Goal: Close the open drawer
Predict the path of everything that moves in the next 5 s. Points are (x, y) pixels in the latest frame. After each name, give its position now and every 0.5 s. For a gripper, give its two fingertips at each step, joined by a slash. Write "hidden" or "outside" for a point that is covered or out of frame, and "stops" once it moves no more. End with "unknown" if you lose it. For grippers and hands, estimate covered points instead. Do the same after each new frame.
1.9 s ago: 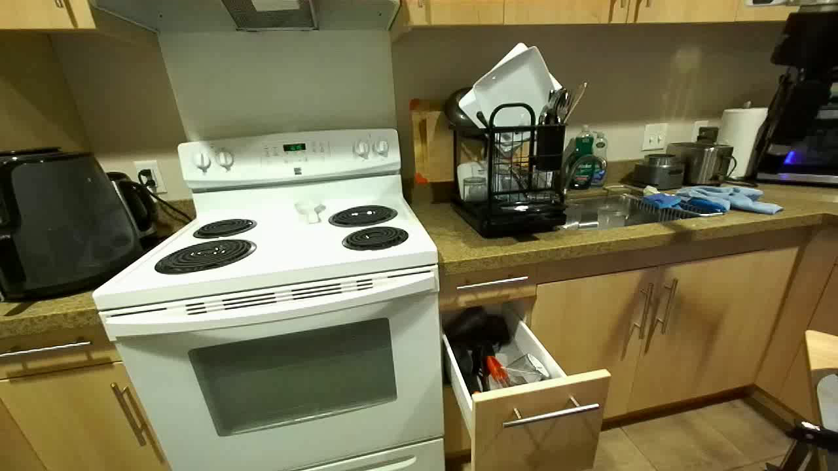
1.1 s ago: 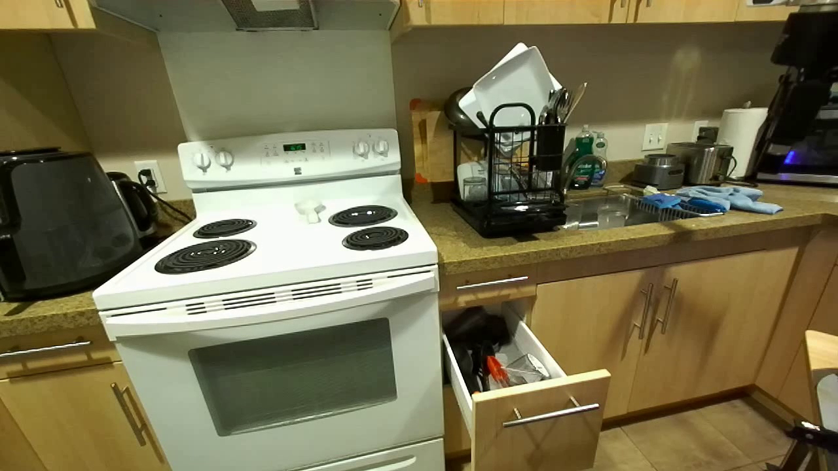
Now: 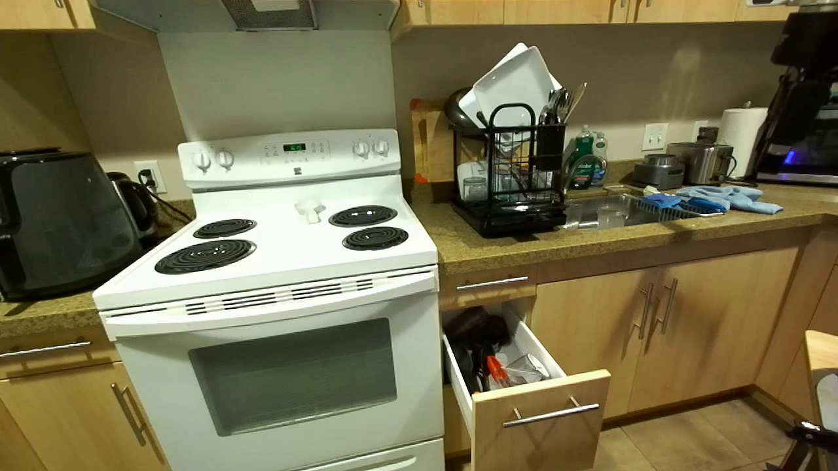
gripper: (766, 151)/(764, 171) (731, 171)/(729, 194) (669, 225)/(674, 257) (639, 279)/(654, 322) (626, 308)/(651, 358) (616, 330)/(645, 382) (600, 329)/(624, 379) (600, 350)/(626, 401) (593, 375)/(622, 428) (559, 385)/(583, 435) (545, 409)/(567, 459)

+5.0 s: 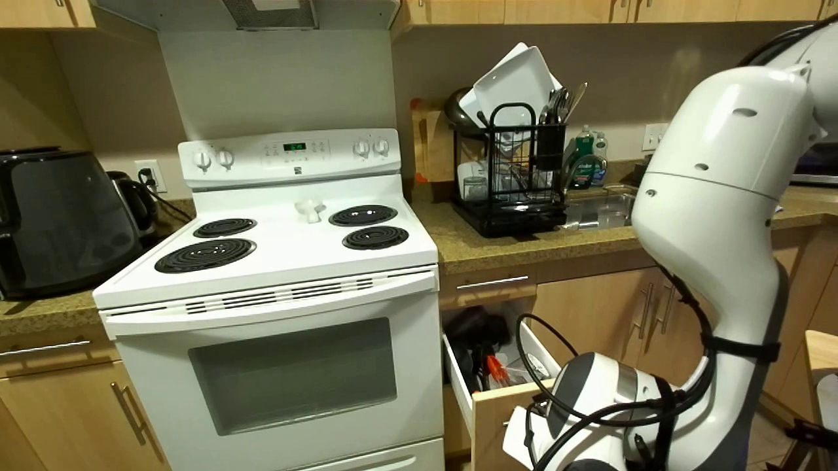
wooden drawer with metal handle: (520, 395) (520, 395) (520, 395) (520, 395) (520, 395) (520, 395) (520, 395) (519, 394) (518, 393) (517, 390) (509, 379)
gripper: (545, 409)/(567, 459) (518, 397)/(537, 442) (508, 400)/(525, 443) (519, 419)/(534, 460) (526, 404)/(537, 441) (533, 404)/(538, 422) (539, 418)/(539, 419) (537, 414)/(537, 414) (528, 397)/(528, 397) (515, 396)/(515, 397) (515, 376)/(515, 377)

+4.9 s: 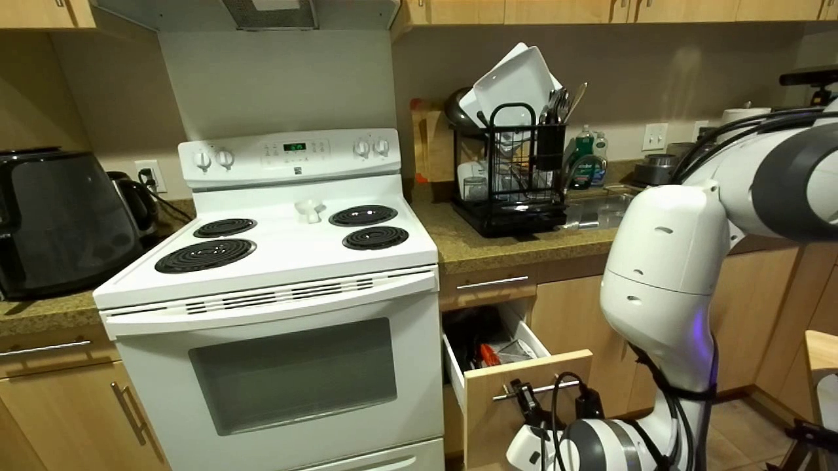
wooden drawer with metal handle: (511, 382) (505, 372) (501, 366) stops
gripper: (514, 382)/(514, 382) (519, 364)/(519, 365) (519, 352)/(519, 352) (518, 345)/(518, 346) (516, 343)/(516, 344) (518, 347)/(518, 348) (529, 394)/(529, 394) (543, 412)/(543, 412) (541, 389)/(541, 390) (540, 366)/(540, 367) (536, 361)/(536, 361)

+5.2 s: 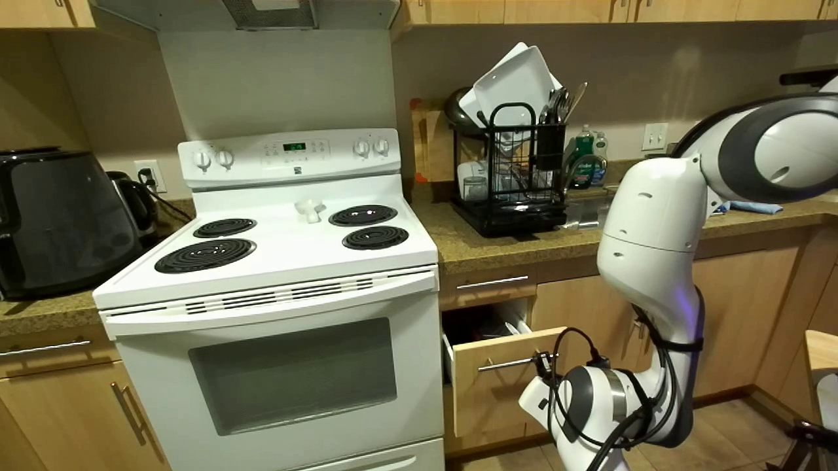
gripper: (536, 357)/(536, 358) (543, 353)/(543, 353) (550, 349)/(551, 349) (546, 342)/(546, 342) (538, 338)/(538, 338) (532, 344)/(532, 344) (528, 343)/(530, 355) (529, 343)/(531, 355) (529, 343)/(531, 355) (528, 341)/(531, 359) (526, 343)/(530, 364)

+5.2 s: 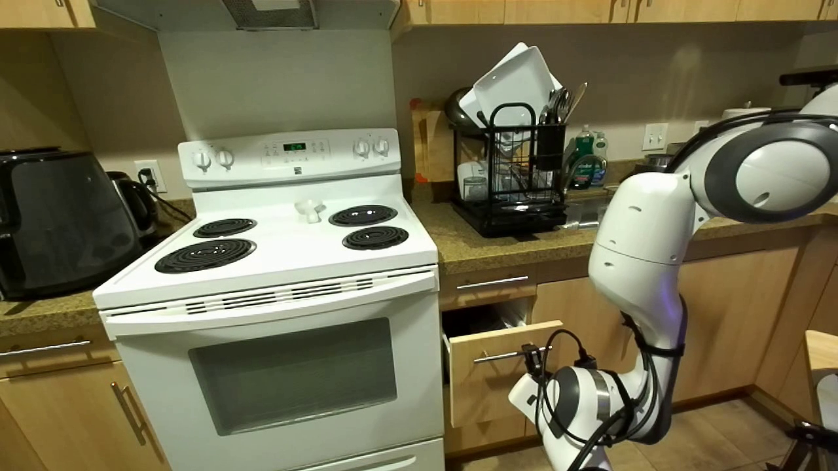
wooden drawer with metal handle: (498, 360) (498, 359) (496, 355) (493, 351) (490, 345) (487, 340) stops
gripper: (525, 346)/(527, 360) (522, 346)/(523, 351) (518, 339)/(519, 344) (514, 332)/(515, 336) (509, 325)/(509, 329) (503, 317)/(503, 321) (507, 316)/(508, 326) (519, 315)/(521, 337) (544, 327)/(545, 355) (570, 329)/(565, 359) (581, 326)/(571, 355)

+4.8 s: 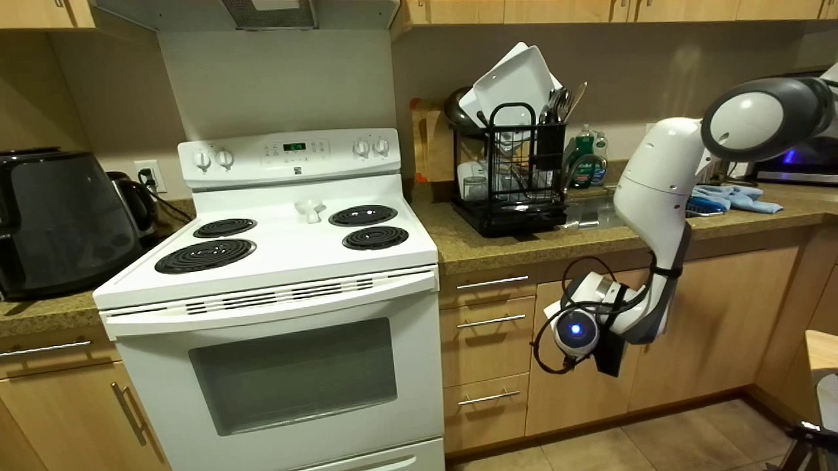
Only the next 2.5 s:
gripper: (578, 327)/(570, 357) (582, 323)/(571, 349) (582, 313)/(571, 335) (590, 292)/(585, 315) (564, 260)/(565, 284) (549, 231)/(550, 254)

